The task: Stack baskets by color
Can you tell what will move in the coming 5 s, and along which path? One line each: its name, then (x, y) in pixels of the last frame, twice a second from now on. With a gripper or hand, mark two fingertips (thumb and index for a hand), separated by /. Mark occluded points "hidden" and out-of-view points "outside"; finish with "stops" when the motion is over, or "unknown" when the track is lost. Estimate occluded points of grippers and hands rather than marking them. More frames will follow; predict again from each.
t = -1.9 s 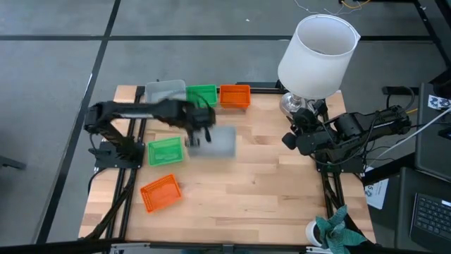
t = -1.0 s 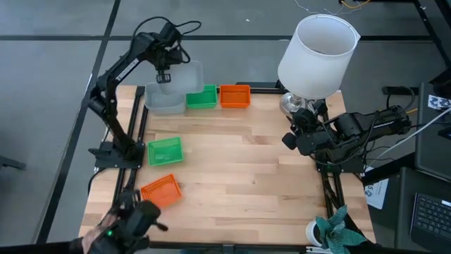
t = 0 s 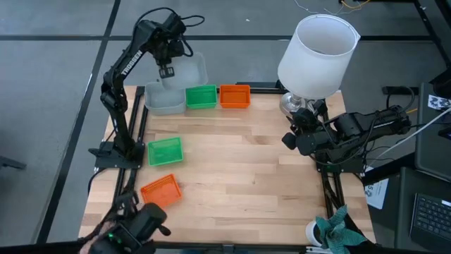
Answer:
gray plastic basket: (183, 71) (178, 75) (159, 94) (166, 92) (168, 93) (167, 93) (167, 94) (169, 94) stops
hand on the left: (118, 234)/(111, 223) outside outside (106, 241)/(101, 232) (106, 238)/(100, 229) (105, 246)/(98, 238) (106, 251)/(99, 243) (107, 252)/(101, 245) (108, 253)/(102, 247) outside outside
robot's left gripper: (163, 60)/(163, 60) (157, 68)/(157, 68) (142, 83)/(142, 83) (148, 79)/(148, 79) (151, 75)/(152, 76) (146, 71)/(147, 75) (137, 85)/(138, 88) (142, 89)/(143, 93) (159, 92)/(160, 95) (168, 100)/(169, 102) (151, 95)/(151, 95)
robot's right gripper: (287, 117)/(290, 113) (286, 122)/(289, 118) (278, 123)/(281, 120) stops

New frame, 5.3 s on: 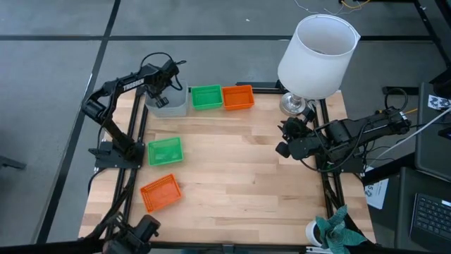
robot's left gripper: (150, 92)/(150, 92) (161, 100)/(161, 100) (168, 116)/(168, 116) (165, 108)/(165, 108) (178, 105)/(178, 105) (208, 115)/(208, 115) (202, 112)/(202, 112) (204, 105)/(204, 105) (204, 109)/(204, 109) (205, 125)/(205, 125) (184, 138)/(184, 138)
robot's right gripper: (279, 126)/(281, 123) (279, 126)/(281, 123) (279, 126)/(282, 123) (279, 126)/(282, 123) (279, 126)/(282, 123) (279, 126)/(282, 123) (279, 126)/(282, 123) (279, 126)/(282, 123) (279, 126)/(282, 123) (272, 128)/(275, 124) (244, 118)/(246, 114)

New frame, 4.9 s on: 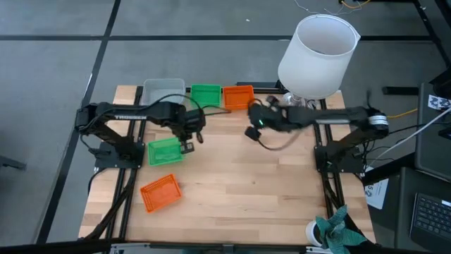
green plastic basket: (165, 151) (165, 151) (165, 151) (165, 151) (165, 151) (166, 151) (220, 134) (240, 128) stops
orange plastic basket: (161, 193) (161, 193) (161, 193) (161, 193) (161, 193) (161, 193) (161, 193) (161, 193) (162, 191) (174, 180) (199, 161)
robot's left gripper: (190, 136)/(190, 136) (170, 141)/(170, 141) (171, 138)/(171, 138) (171, 138)/(171, 138) (165, 143)/(165, 144) (163, 152)/(164, 154) (219, 133)/(219, 133) (174, 158)/(174, 158) (171, 194)/(171, 194) (191, 167)/(191, 167) (218, 142)/(218, 142)
robot's right gripper: (251, 116)/(253, 112) (237, 118)/(239, 116) (234, 112)/(235, 110) (232, 119)/(234, 117) (235, 126)/(236, 123) (244, 120)/(245, 116) (245, 121)/(246, 117) (249, 120)/(251, 116) stops

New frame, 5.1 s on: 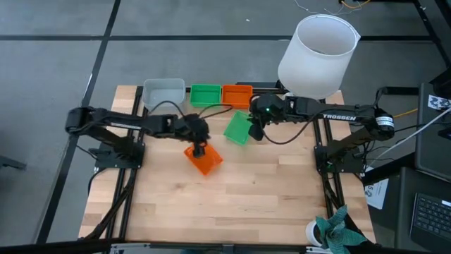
orange plastic basket: (204, 157) (203, 156) (203, 156) (204, 156) (204, 156) (213, 132) (225, 103) (237, 87) stops
robot's left gripper: (213, 138)/(213, 138) (188, 131)/(188, 131) (186, 133)/(186, 133) (186, 133)/(186, 133) (186, 133)/(186, 133) (186, 133)/(186, 133) (182, 132)/(182, 132) (174, 136)/(174, 136) (176, 141)/(176, 141) (174, 150)/(174, 150) (174, 150)/(174, 150)
robot's right gripper: (248, 121)/(249, 117) (216, 141)/(217, 137) (207, 146)/(209, 142) (209, 150)/(213, 143) (211, 154)/(216, 148) (204, 148)/(204, 148) (226, 93)/(226, 93) (239, 79)/(239, 79) (238, 80)/(238, 80) (237, 83)/(238, 81) (236, 82)/(237, 77)

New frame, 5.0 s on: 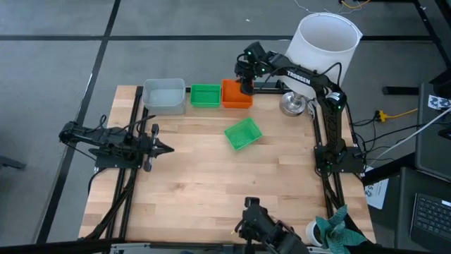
orange plastic basket: (237, 91) (237, 91) (237, 92) (237, 95) (237, 100) (237, 101) (239, 100) (238, 101) (239, 97) stops
hand on the left: outside (261, 224)/(266, 211) (256, 215)/(263, 203) (252, 215)/(258, 203) (249, 228)/(255, 215) (245, 247)/(252, 235) outside outside outside outside outside
robot's right gripper: (236, 82)/(237, 77) (238, 74)/(240, 69) (237, 68)/(239, 64) (235, 71)/(237, 66) (235, 72)/(237, 67) (230, 99)/(231, 94) (233, 113)/(234, 108) (235, 111)/(236, 106) (236, 119)/(237, 114) (246, 145)/(246, 140) (245, 146)/(245, 141)

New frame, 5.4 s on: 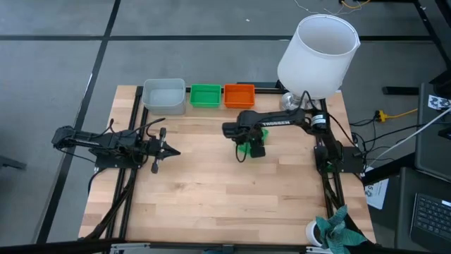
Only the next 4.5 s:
green plastic basket: (252, 140) (249, 142) (234, 149) (234, 149) (235, 146) (220, 134) (195, 82) (193, 60) (198, 67) (204, 75)
hand on the left: outside outside outside outside outside outside (216, 252)/(225, 246) (218, 251)/(226, 244) (221, 249)/(228, 241) (225, 248)/(229, 238)
robot's right gripper: (260, 144)/(259, 138) (240, 152)/(240, 147) (227, 141)/(226, 135) (249, 155)/(248, 150) (251, 156)/(249, 151) (238, 144)/(238, 144) (197, 94)/(197, 94) (201, 64)/(201, 64) (205, 79)/(205, 79) (211, 90)/(211, 90)

